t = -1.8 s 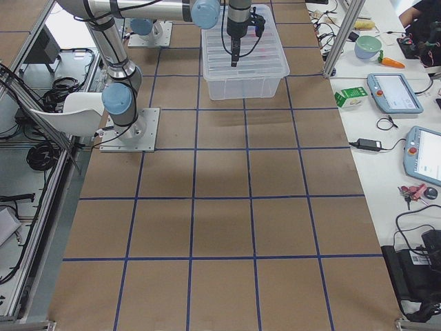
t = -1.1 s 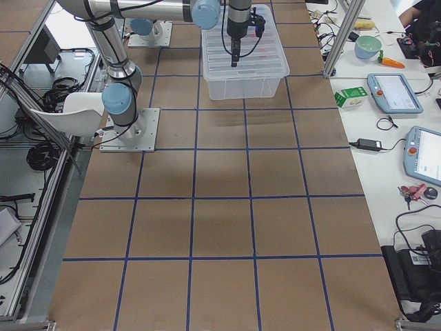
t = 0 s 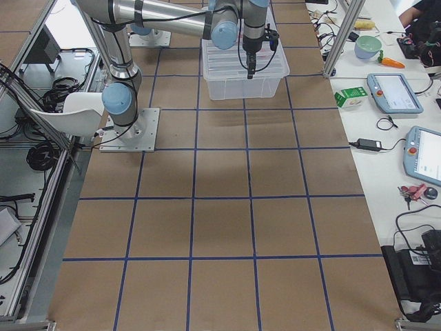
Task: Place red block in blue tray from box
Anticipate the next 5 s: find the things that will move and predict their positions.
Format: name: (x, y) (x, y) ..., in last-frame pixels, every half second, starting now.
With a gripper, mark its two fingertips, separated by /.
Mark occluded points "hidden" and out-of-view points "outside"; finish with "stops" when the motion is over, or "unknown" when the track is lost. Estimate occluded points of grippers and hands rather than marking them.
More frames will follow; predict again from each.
clear plastic box lid: (244, 41) (244, 41) (244, 41) (244, 41) (244, 41) (245, 44) (246, 51) (247, 59) (247, 63) (248, 66) (248, 67)
robot's left gripper: outside outside outside outside outside outside outside outside outside (226, 8)/(219, 16) (226, 19)/(216, 25)
robot's right gripper: (249, 64)/(250, 78) (249, 70)/(251, 85) (250, 73)/(251, 87) (250, 75)/(251, 90) (250, 77)/(252, 92) (252, 82)/(254, 96) (255, 91)/(256, 106) (256, 99)/(257, 115) (256, 105)/(258, 121) stops

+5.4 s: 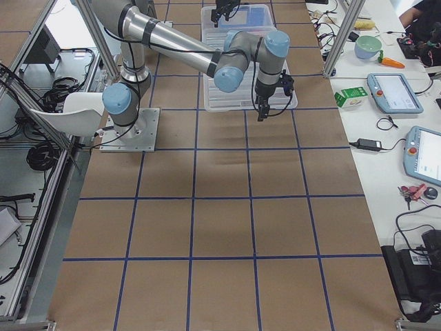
robot's left gripper: (229, 25)/(218, 31) (230, 28)/(220, 34) (230, 32)/(221, 38) (234, 34)/(224, 40) (234, 36)/(224, 42) (232, 38)/(226, 42) (234, 35)/(230, 37) (232, 16)/(228, 18) outside outside (234, 8)/(233, 9)
robot's right gripper: (258, 92)/(260, 108) (250, 70)/(251, 85) (245, 67)/(247, 82) (244, 67)/(246, 82) (244, 67)/(246, 82) (244, 66)/(246, 81) (244, 66)/(246, 81) (244, 66)/(246, 81) (244, 66)/(247, 81) (245, 68)/(247, 83) (247, 77)/(249, 92)

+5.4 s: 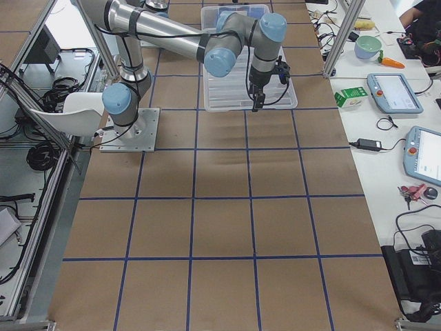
clear plastic box lid: (248, 67) (248, 67) (248, 67) (248, 67) (247, 65) (247, 64) (247, 61) (246, 57) (246, 51) (245, 45) (244, 43)
robot's left gripper: (235, 7)/(234, 9) outside outside outside outside stops
robot's right gripper: (252, 94)/(255, 111) (253, 109)/(258, 126) (251, 113)/(255, 130) (249, 113)/(253, 130) (247, 112)/(250, 129) (247, 110)/(250, 127) (247, 106)/(250, 123) (248, 101)/(250, 117) (248, 94)/(249, 109) (247, 86)/(248, 101) (246, 83)/(247, 98)

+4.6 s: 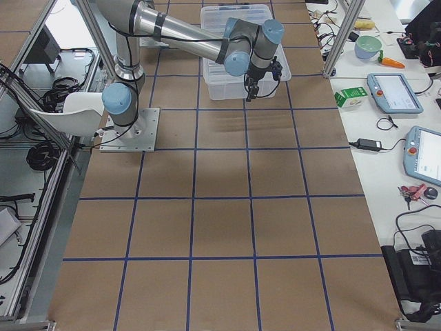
robot's right gripper: (247, 86)/(248, 101) (246, 83)/(247, 98) (246, 82)/(247, 97) (250, 77)/(252, 92) (246, 58)/(246, 73) (239, 52)/(239, 66) (238, 50)/(239, 64) stops

